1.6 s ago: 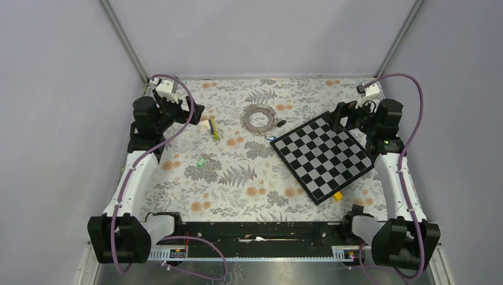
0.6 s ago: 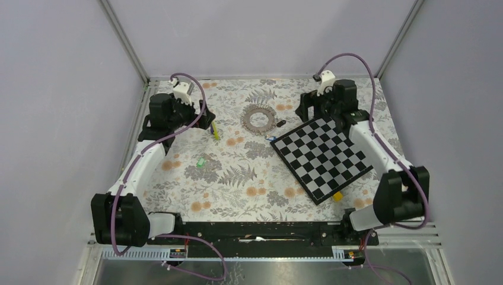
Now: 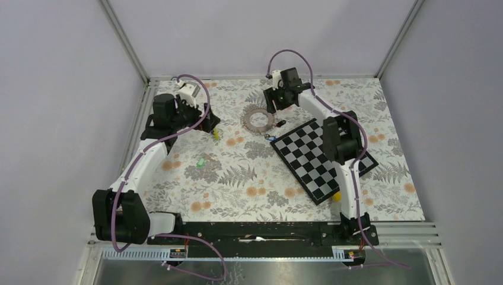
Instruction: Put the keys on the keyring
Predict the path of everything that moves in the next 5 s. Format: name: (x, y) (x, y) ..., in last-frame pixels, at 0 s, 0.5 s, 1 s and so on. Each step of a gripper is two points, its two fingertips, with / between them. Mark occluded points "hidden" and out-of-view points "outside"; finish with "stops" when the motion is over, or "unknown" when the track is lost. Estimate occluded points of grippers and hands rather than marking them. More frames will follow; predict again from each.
large metal keyring: (258, 119) (258, 119) (258, 119) (258, 118) (267, 115) (274, 115) (265, 131) (261, 136) (263, 136) (262, 139) (263, 141)
blue-tagged key: (271, 139) (271, 139) (271, 139) (272, 138) (271, 132) (269, 130) (263, 155) (259, 160) (264, 160) (267, 161) (273, 160)
black-tagged key: (281, 123) (281, 123) (281, 123) (281, 123) (279, 125) (276, 132) (267, 149) (267, 151) (271, 151) (272, 154) (275, 156)
robot's left gripper: (201, 112)/(219, 119) (204, 113)/(221, 120) (204, 113)/(221, 121) (204, 113)/(222, 121) (206, 113)/(224, 121) (231, 100)/(241, 109) (260, 114)/(262, 121) (264, 118)/(265, 121) (265, 122)/(265, 122) (265, 124)/(265, 124) (265, 126)/(265, 126)
robot's right gripper: (269, 112)/(279, 107) (272, 118)/(279, 115) (274, 118)/(277, 117) (275, 118)/(276, 117) (275, 104)/(275, 104) (270, 106)/(270, 106) (265, 118)/(265, 118) (264, 121)/(264, 121) (264, 121)/(264, 120) (266, 123)/(267, 120) (268, 129)/(269, 124)

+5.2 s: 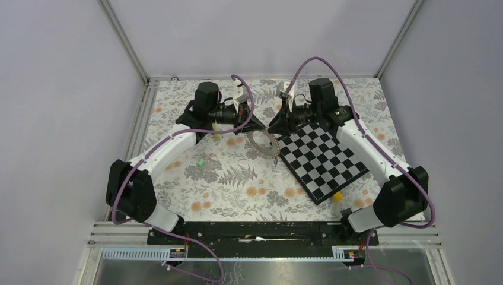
large metal keyring: (263, 142) (261, 146) (261, 146) (261, 146) (258, 147) (257, 148) (259, 144) (261, 149) (261, 151) stops
blue-tagged key: (276, 161) (268, 170) (266, 170) (267, 167) (265, 166) (265, 168) (266, 164) (261, 174) stops
black-tagged key: (277, 158) (271, 162) (271, 161) (271, 158) (269, 159) (267, 162) (267, 158) (263, 166) (266, 166) (266, 168) (263, 171)
robot's left gripper: (265, 127)/(265, 127) (265, 129)/(265, 129) (265, 129)/(265, 130) (257, 124)/(257, 133) (259, 127)/(259, 133) (261, 130)/(261, 131) (261, 130)/(261, 131) (260, 136)/(260, 136) (263, 136)/(263, 136) (260, 145)/(260, 145) (260, 146)/(260, 146)
robot's right gripper: (268, 131)/(269, 126) (266, 133)/(266, 131) (266, 132)/(266, 132) (265, 133)/(265, 133) (262, 133)/(262, 133) (262, 134)/(262, 134) (263, 135)/(264, 130) (266, 136)/(268, 127) (266, 141)/(267, 134) (269, 144)/(270, 137) (264, 151)/(265, 142)

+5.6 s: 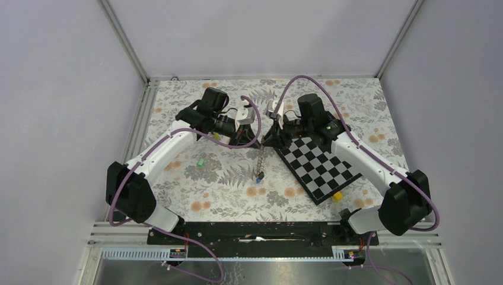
large metal keyring: (261, 157) (261, 156) (261, 155) (262, 153) (264, 149) (259, 144) (260, 142) (262, 139) (263, 139) (264, 145) (264, 150)
blue-tagged key: (258, 179) (263, 180) (261, 180) (258, 175) (262, 175) (255, 172) (258, 170) (260, 167) (264, 167) (263, 170) (259, 173)
black-tagged key: (261, 175) (265, 174) (264, 174) (261, 171) (265, 169) (260, 164) (262, 162) (264, 160) (266, 159) (265, 164) (263, 168)
robot's left gripper: (261, 147)/(261, 147) (261, 147)/(261, 147) (262, 143)/(262, 143) (264, 142)/(264, 142) (262, 131)/(261, 139) (259, 128)/(259, 132) (259, 131)/(259, 132) (259, 132)/(259, 132) (263, 131)/(263, 131) (263, 141)/(263, 141) (264, 141)/(264, 142)
robot's right gripper: (263, 145)/(264, 140) (268, 143)/(269, 138) (266, 149)/(267, 143) (264, 146)/(264, 144) (263, 143)/(263, 143) (261, 134)/(261, 134) (260, 131)/(260, 131) (260, 132)/(260, 132) (265, 138)/(266, 130) (268, 143)/(269, 135) (267, 145)/(268, 139)

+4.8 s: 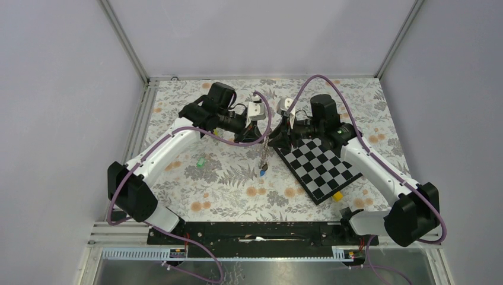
large metal keyring: (265, 149) (264, 152) (265, 156) (267, 165) (264, 160) stops
blue-tagged key: (263, 172) (261, 175) (264, 179) (268, 190) (264, 184) (268, 182) (275, 183) (268, 182) (259, 179) stops
black-tagged key: (265, 167) (264, 170) (267, 175) (270, 185) (267, 179) (269, 178) (272, 179) (269, 177) (264, 174) stops
robot's left gripper: (264, 141)/(264, 141) (264, 142)/(264, 142) (261, 142)/(260, 153) (257, 154)/(255, 161) (263, 153)/(261, 161) (265, 152)/(265, 153) stops
robot's right gripper: (268, 144)/(269, 138) (266, 143)/(266, 141) (267, 151)/(267, 151) (269, 160)/(269, 160) (266, 153)/(266, 153) (264, 150)/(264, 150) (264, 151)/(264, 151) (264, 150)/(264, 150) (265, 153)/(265, 149) (265, 155)/(265, 147) (263, 150)/(263, 146)

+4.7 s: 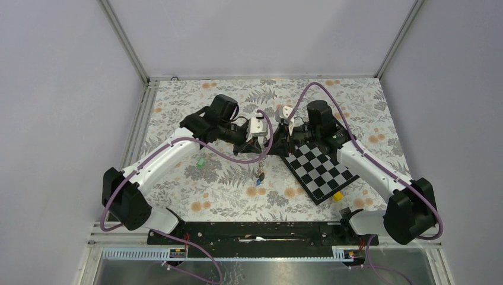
large metal keyring: (263, 157) (263, 157) (263, 158) (272, 152) (273, 152) (270, 153) stops
blue-tagged key: (259, 181) (259, 182) (259, 183) (272, 175) (275, 175) (274, 179) (271, 180) (269, 176) (267, 174) (266, 176) (263, 180)
black-tagged key: (262, 176) (262, 177) (262, 178) (274, 172) (276, 173) (274, 174) (272, 173) (270, 171) (270, 170) (268, 171) (266, 174)
robot's left gripper: (261, 152)/(261, 152) (262, 153)/(262, 153) (262, 152)/(262, 153) (257, 132)/(258, 146) (259, 136)/(258, 150) (260, 146)/(259, 153) (263, 141)/(263, 147) (264, 144)/(264, 144) (263, 142)/(263, 142) (265, 145)/(265, 146) (266, 147)/(266, 147)
robot's right gripper: (264, 153)/(264, 146) (263, 150)/(263, 147) (263, 149)/(263, 149) (273, 145)/(273, 145) (270, 159)/(270, 159) (264, 148)/(264, 148) (264, 142)/(264, 142) (265, 141)/(265, 141) (267, 148)/(267, 141) stops

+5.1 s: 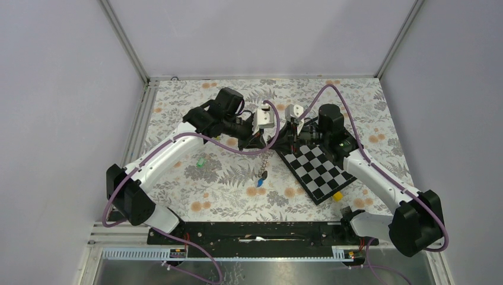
large metal keyring: (266, 154) (267, 154) (267, 156) (270, 155) (274, 154) (276, 153) stops
blue-tagged key: (260, 182) (266, 178) (266, 181) (270, 179) (274, 178) stops
black-tagged key: (264, 175) (269, 173) (270, 174) (273, 173) (277, 172) stops
robot's left gripper: (266, 147)/(266, 147) (266, 147)/(266, 148) (266, 148)/(266, 148) (263, 144)/(264, 152) (231, 133)/(238, 155) (197, 144)/(209, 158) (197, 149)/(203, 160) (203, 151)/(204, 159) (203, 155)/(204, 158) stops
robot's right gripper: (267, 147)/(267, 143) (267, 146)/(267, 145) (266, 145)/(266, 145) (267, 145)/(267, 145) (270, 145)/(270, 145) (275, 145)/(275, 145) stops

